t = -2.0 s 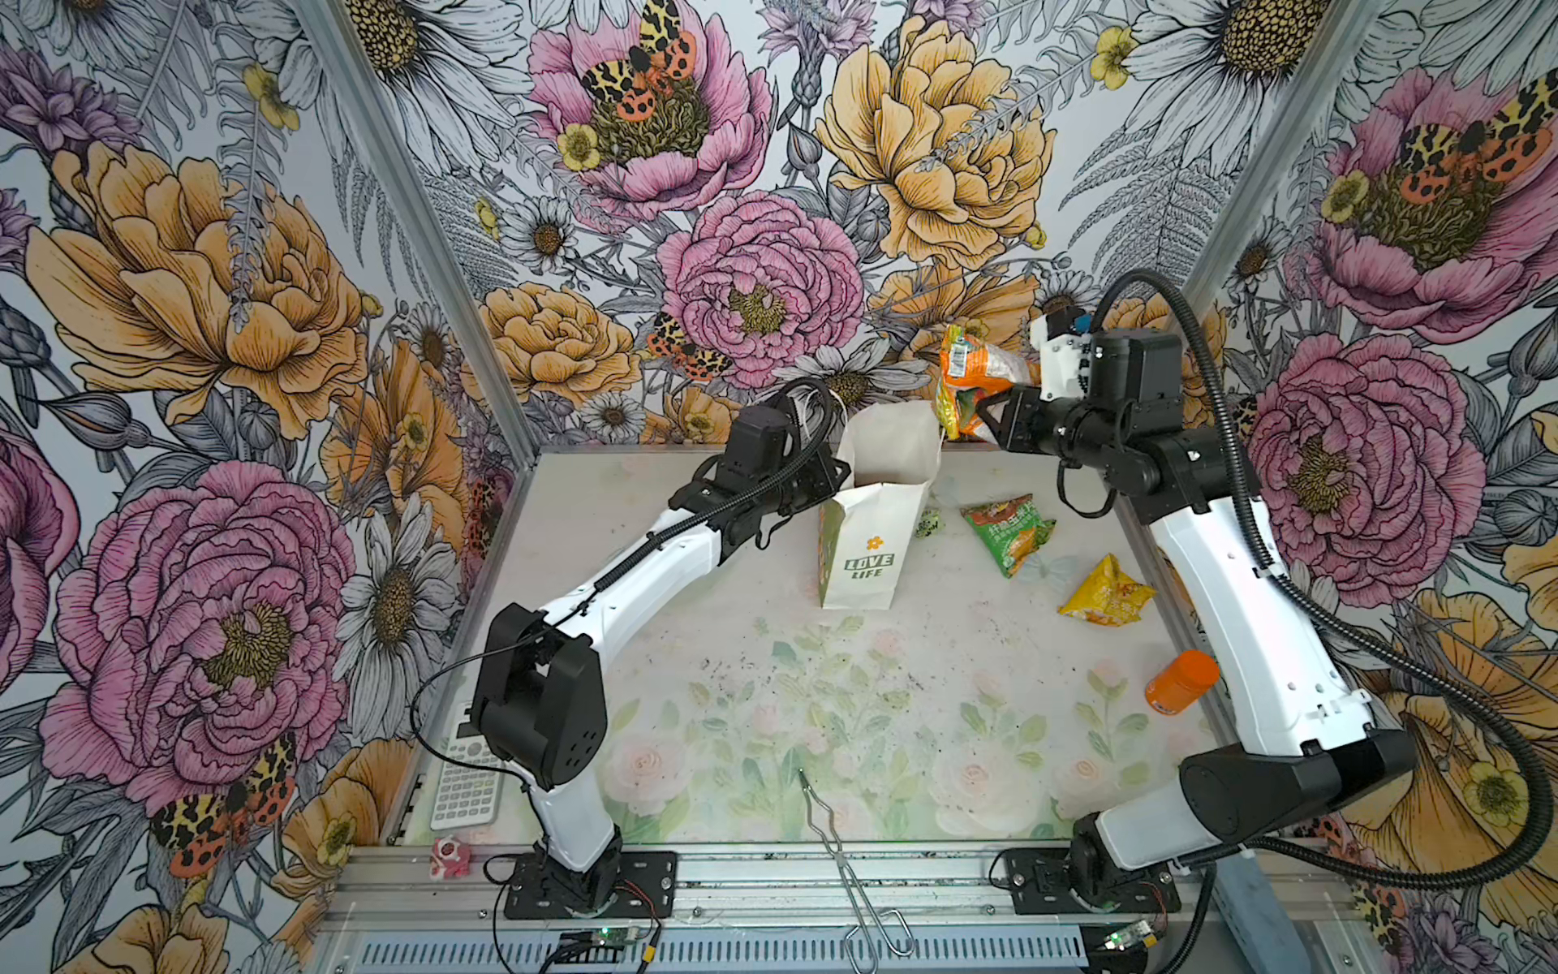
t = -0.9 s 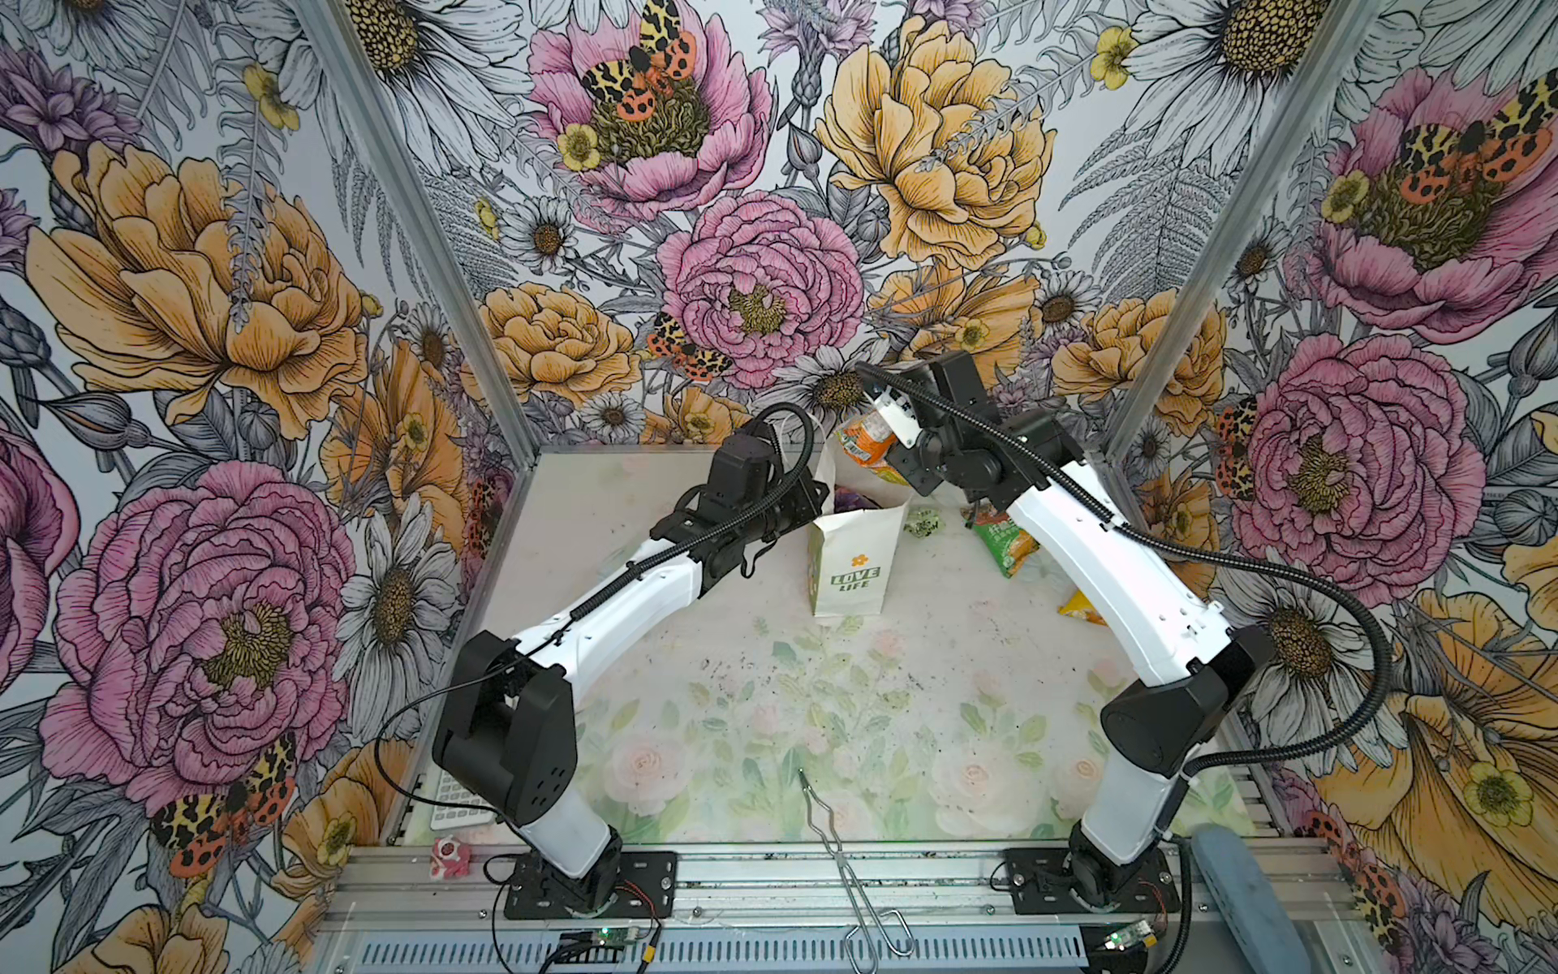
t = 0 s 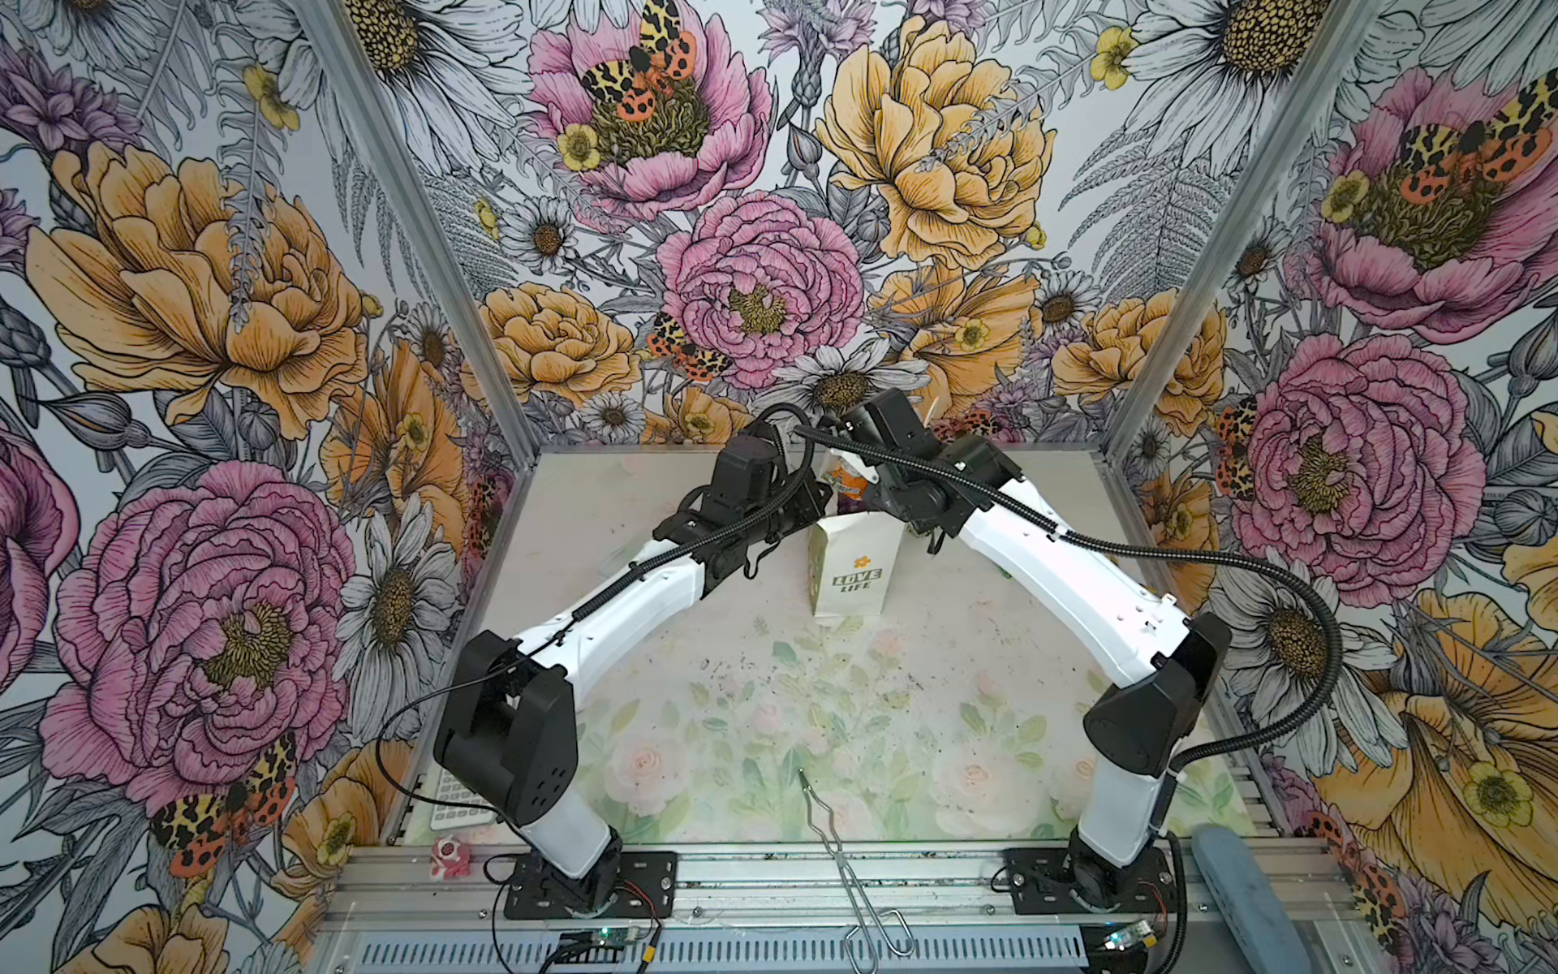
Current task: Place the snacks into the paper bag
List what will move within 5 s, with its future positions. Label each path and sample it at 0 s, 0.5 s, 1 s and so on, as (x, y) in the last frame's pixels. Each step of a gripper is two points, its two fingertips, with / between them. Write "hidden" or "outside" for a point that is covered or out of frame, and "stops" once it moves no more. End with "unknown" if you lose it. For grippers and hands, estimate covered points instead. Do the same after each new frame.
robot's right gripper: (898, 465)/(906, 452) (900, 480)/(907, 466) (899, 485)/(906, 471) (893, 488)/(900, 471) (885, 488)/(899, 460) (889, 476)/(920, 439) (962, 457)/(1030, 436) (1061, 479)/(1126, 511) (1089, 541)/(1140, 587) (1091, 560)/(1142, 602) (1084, 572)/(1136, 609)

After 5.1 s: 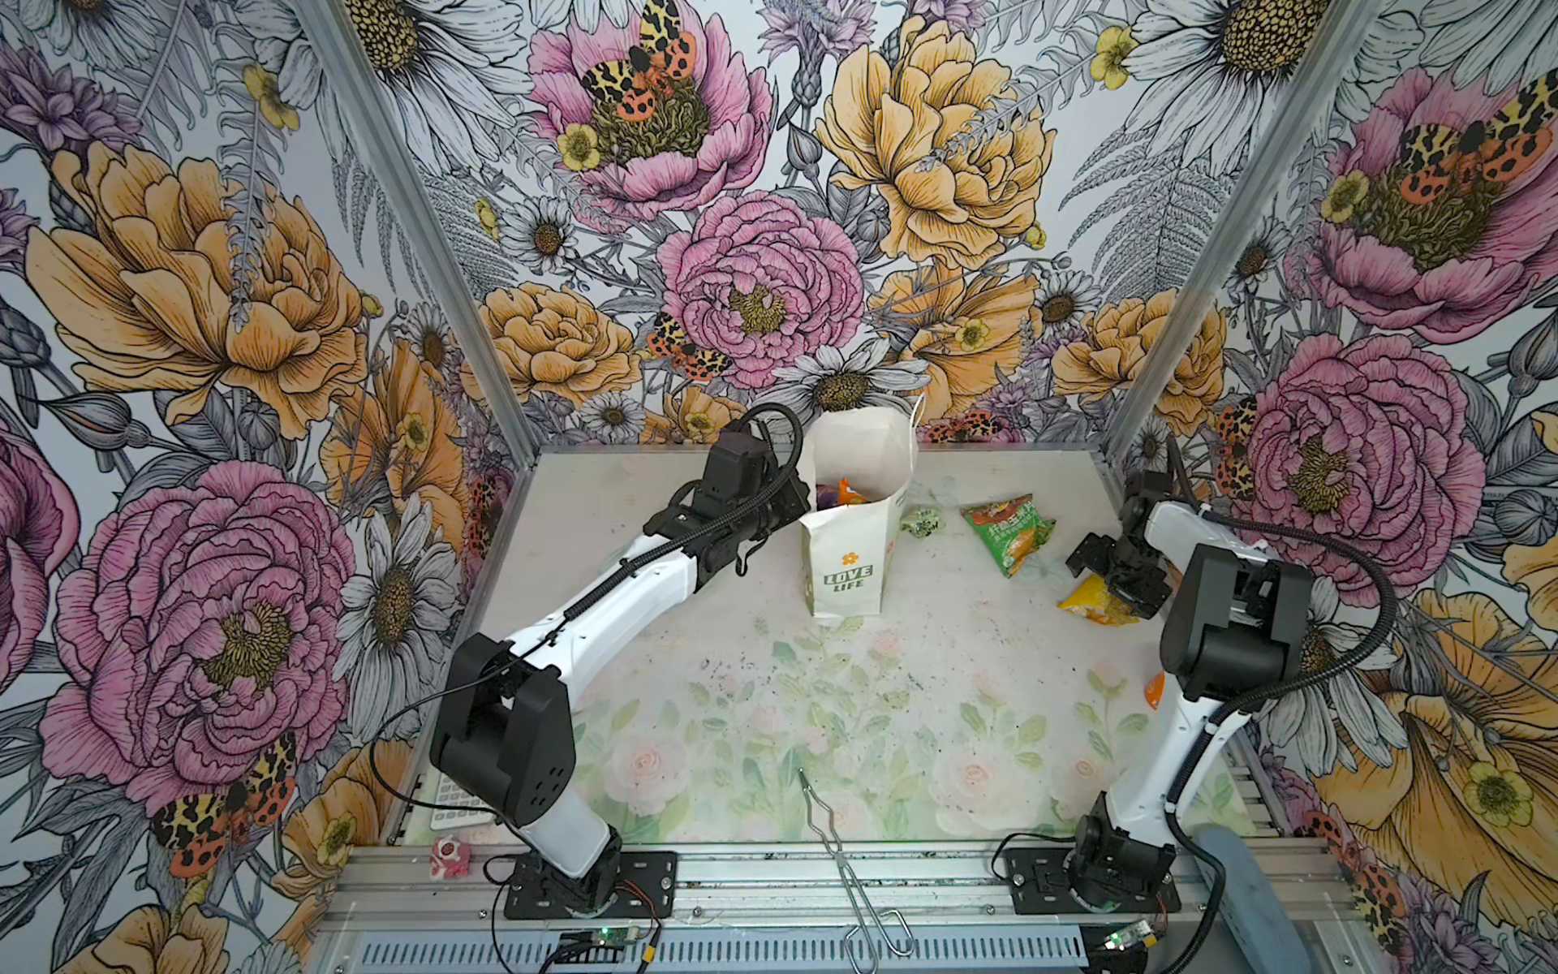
yellow snack packet: (1100, 594) (1067, 580) (1057, 578) (1061, 576) (1065, 553) (1029, 474) (968, 400) (872, 409) (848, 432) (841, 466) (832, 497)
robot's right gripper: (1078, 576)/(1131, 611) (1035, 565)/(1089, 593) (1044, 561)/(1097, 590) (1047, 577)/(1088, 598) (1056, 563)/(1073, 573) (1052, 484)/(1067, 492) (949, 402)/(963, 401) (850, 425)/(862, 422) (839, 442)/(853, 439) (836, 457)/(867, 447) (854, 444)/(891, 431)

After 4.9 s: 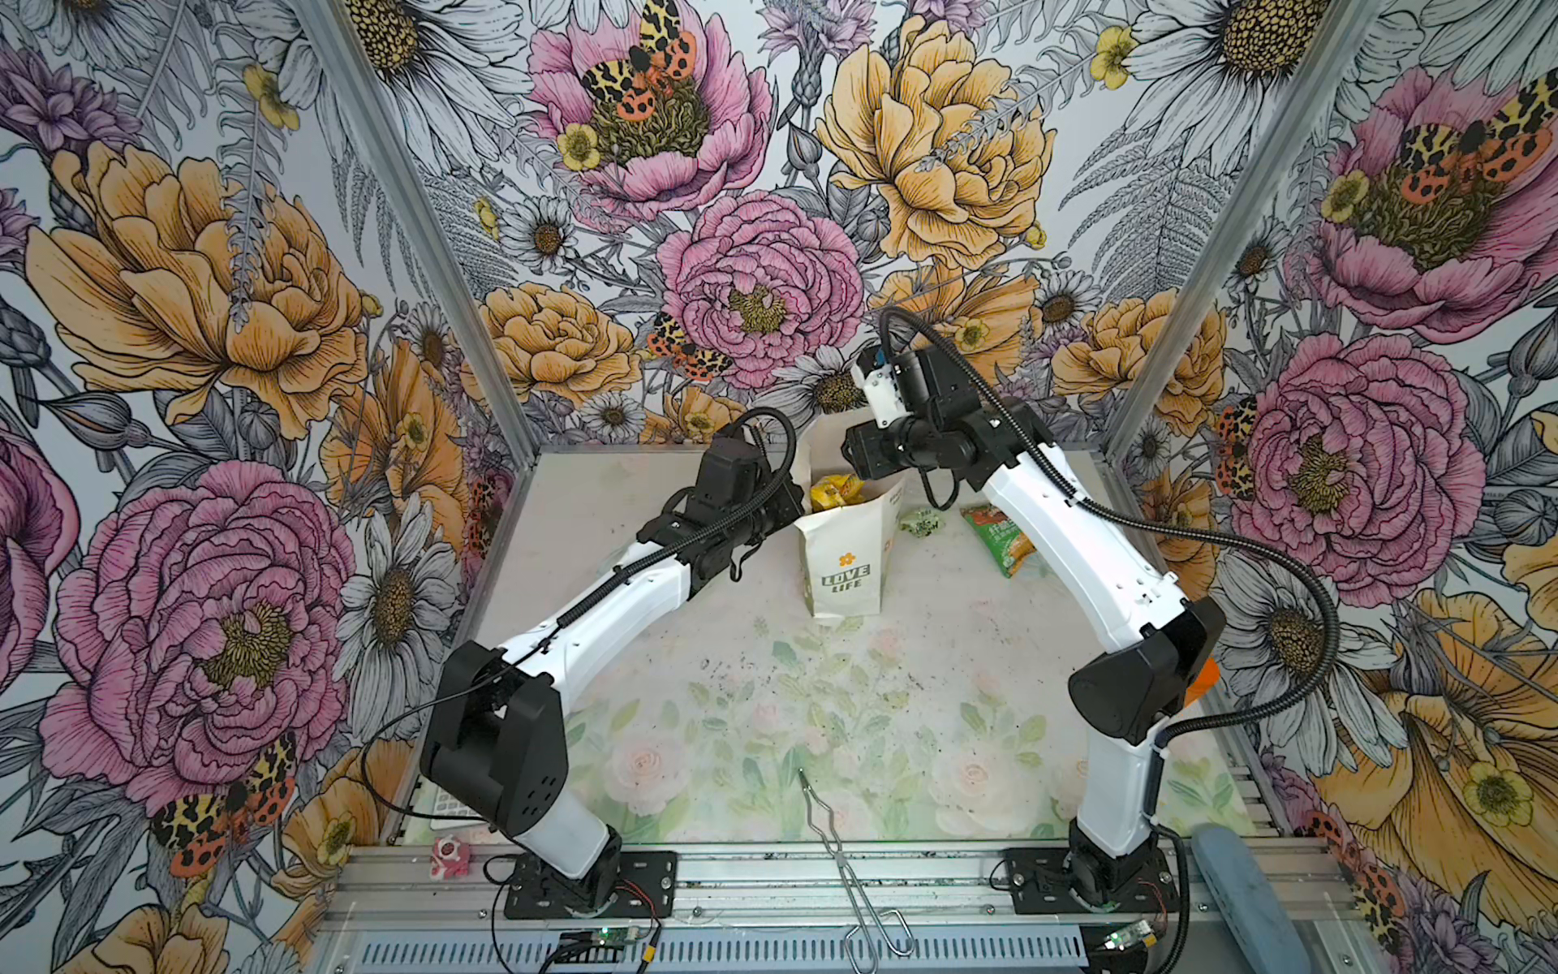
white paper bag: (850, 516) (835, 514) (820, 514) (818, 514) (818, 514) (821, 514) (823, 514) (823, 514) stops
yellow snack packet: (835, 497) (820, 497) (798, 499) (794, 499) (794, 499) (797, 499) (801, 499) (802, 499) (806, 499) (810, 499) (821, 497)
green and orange snack packet: (1008, 531) (1008, 531) (1008, 531) (1008, 531) (1008, 531) (1008, 531) (1005, 528) (1001, 522) (1001, 500) (984, 423) (902, 373)
robot's left gripper: (800, 493)/(801, 492) (783, 498)/(783, 498) (761, 504)/(761, 503) (755, 506)/(756, 506) (758, 506)/(759, 505) (761, 504)/(762, 504) (763, 504)/(763, 504) (764, 505)/(765, 504) (768, 503)/(768, 503) (773, 499)/(773, 499) (786, 494)/(786, 494)
robot's right gripper: (846, 450)/(881, 438) (912, 421)/(967, 412) (1005, 444)/(1066, 467) (998, 491)/(1049, 520) (994, 503)/(1041, 534) (991, 513)/(1038, 542) (992, 520)/(1033, 545) (1000, 525)/(1011, 532) (1001, 508)/(1006, 511) (989, 417)/(993, 420) (902, 374)/(906, 374)

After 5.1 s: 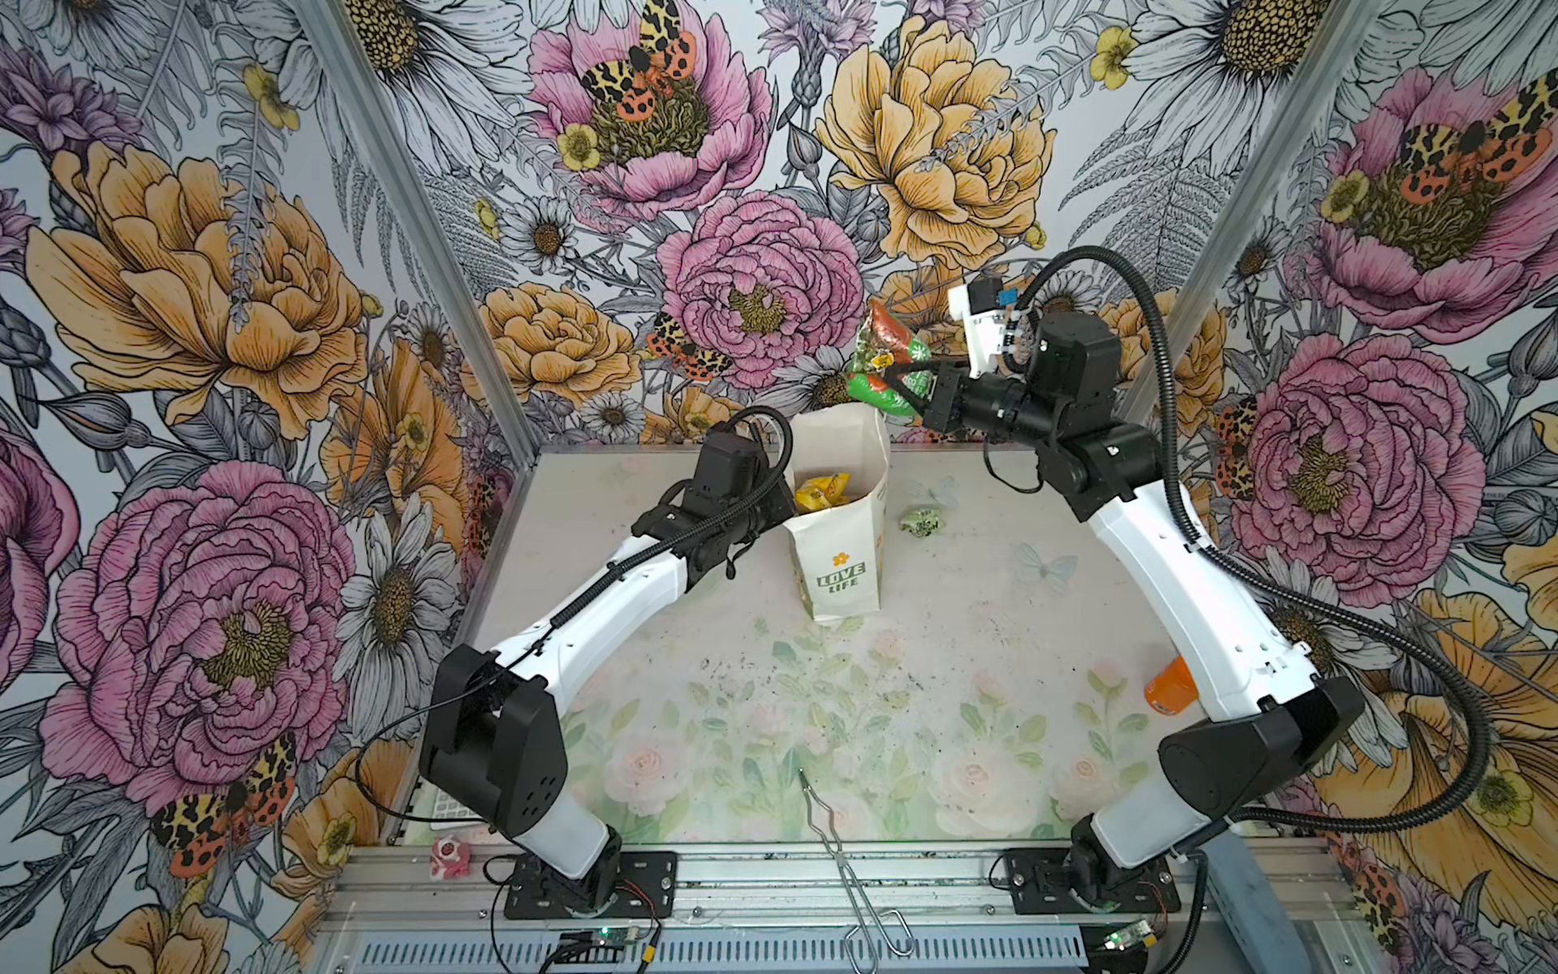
green and orange snack packet: (886, 363) (834, 387) (830, 407) (838, 418) (843, 440) (847, 470) stops
robot's right gripper: (886, 374)/(889, 373) (820, 406)/(824, 406) (838, 418)/(841, 418) (839, 432)/(850, 430) (826, 443)/(855, 436) (835, 441)/(868, 432) (904, 406)/(961, 403) (978, 426)/(1030, 457) (944, 476)/(988, 509) (925, 486)/(965, 518) (907, 502)/(945, 530)

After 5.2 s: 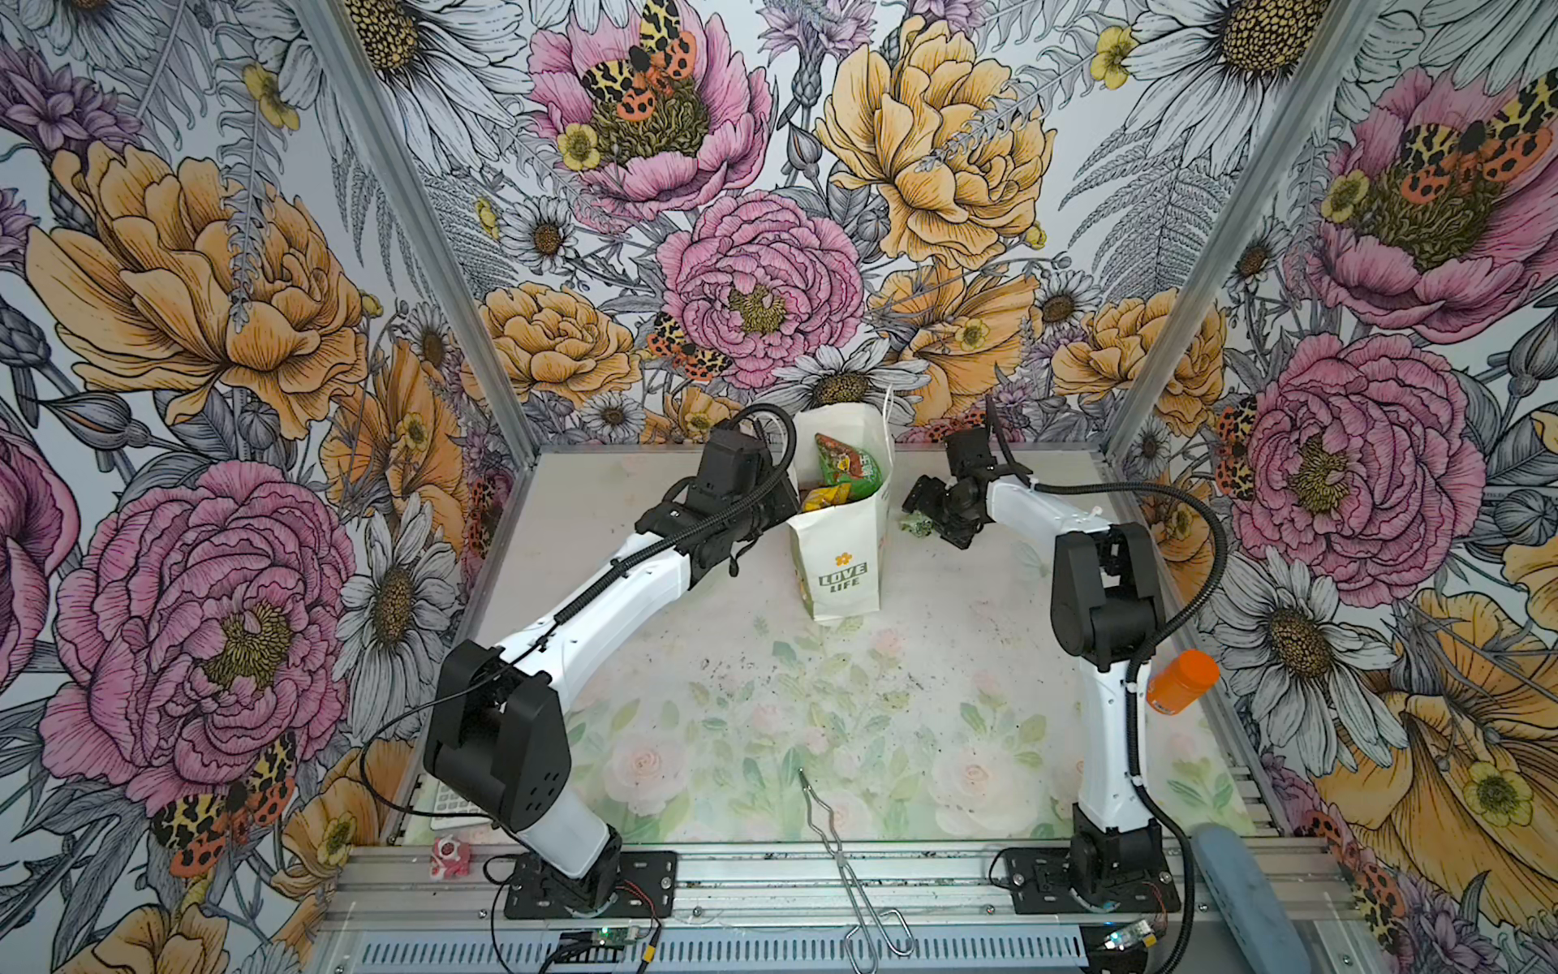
small pale green packet: (920, 519) (920, 519) (922, 519) (924, 517) (920, 487) (911, 438) (886, 418) (851, 437) (833, 459) (837, 473) (841, 481)
robot's right gripper: (908, 507)/(943, 533) (909, 508)/(940, 529) (914, 518)/(932, 530) (920, 522)/(929, 527) (928, 467)/(936, 471) (937, 401)/(947, 402) (880, 420)/(890, 417) (828, 435)/(836, 432) (811, 447)/(839, 437) (811, 446)/(840, 435) (820, 441)/(851, 429)

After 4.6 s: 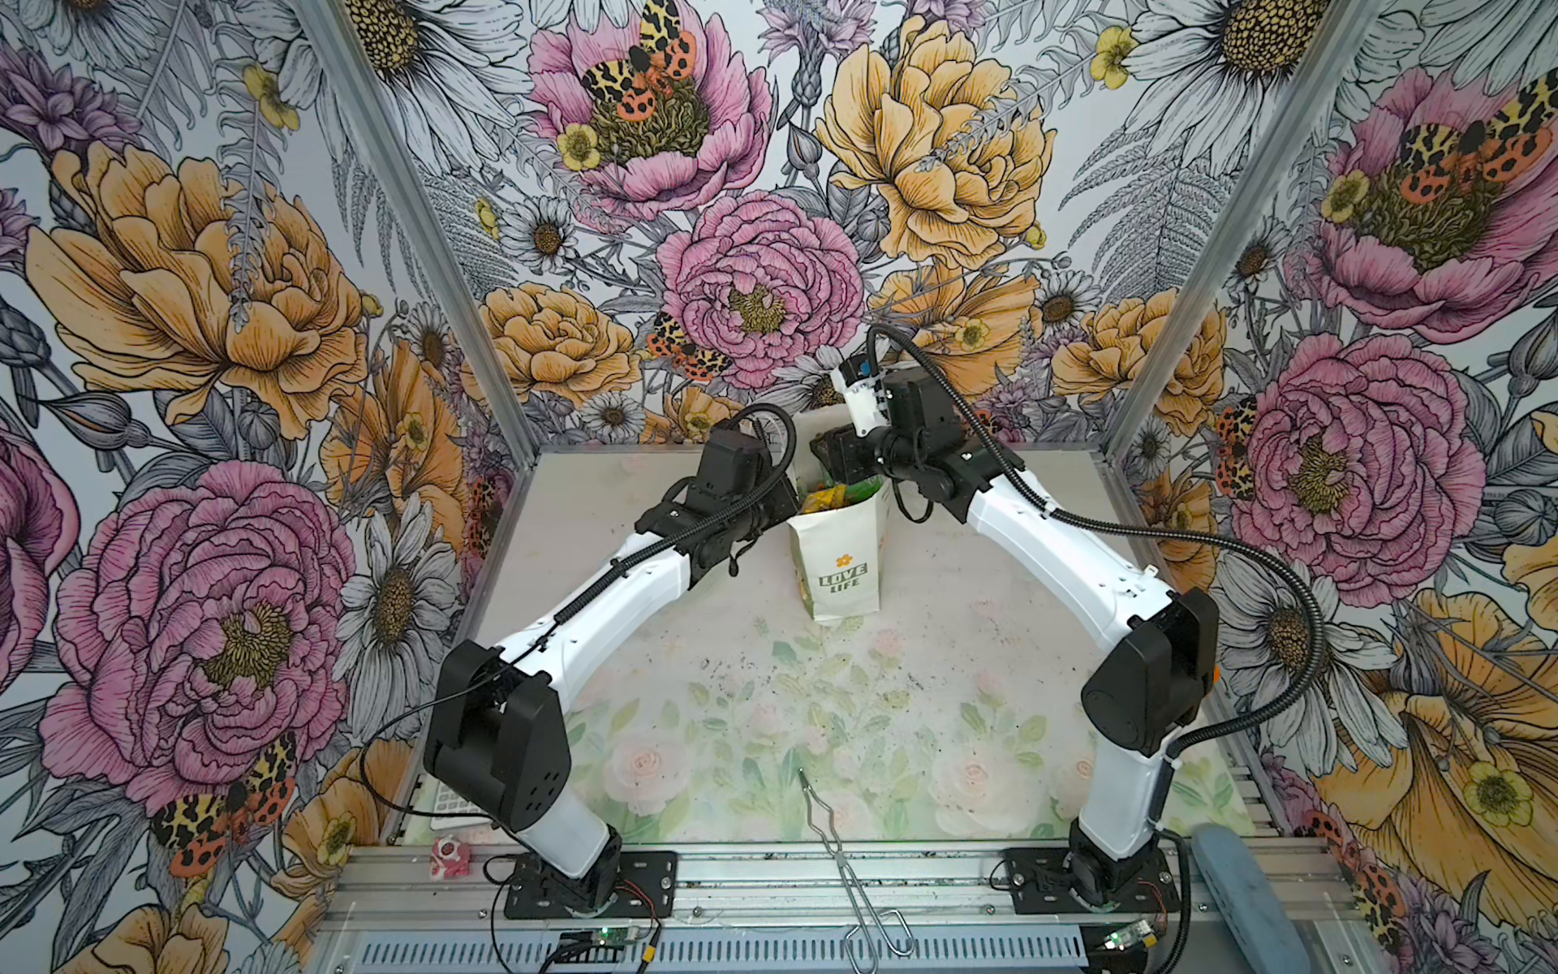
robot's left gripper: (789, 492)/(792, 491) (774, 491)/(804, 477) (751, 481)/(802, 459) (700, 473)/(762, 450) (674, 472)/(740, 452) (640, 478)/(709, 457) (587, 502)/(660, 488) (566, 515)/(638, 504) (569, 543)/(636, 536) (570, 561)/(633, 552) (583, 578)/(643, 570)
robot's right gripper: (812, 446)/(841, 435) (822, 442)/(853, 429) (837, 436)/(876, 419) (888, 445)/(945, 421) (949, 459)/(1010, 443) (976, 454)/(1037, 444) (999, 489)/(1054, 487) (1005, 565)/(1059, 566) stops

